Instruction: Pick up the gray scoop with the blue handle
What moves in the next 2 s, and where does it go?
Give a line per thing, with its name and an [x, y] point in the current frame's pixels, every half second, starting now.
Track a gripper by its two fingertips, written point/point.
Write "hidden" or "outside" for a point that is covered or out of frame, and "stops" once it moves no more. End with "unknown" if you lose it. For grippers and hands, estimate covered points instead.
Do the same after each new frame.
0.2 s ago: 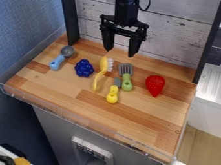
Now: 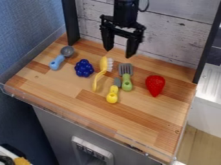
black robot gripper: [108, 51]/[128, 58] [81, 40]/[95, 48] [61, 36]/[73, 44] [54, 44]/[68, 51] [57, 53]/[69, 59]

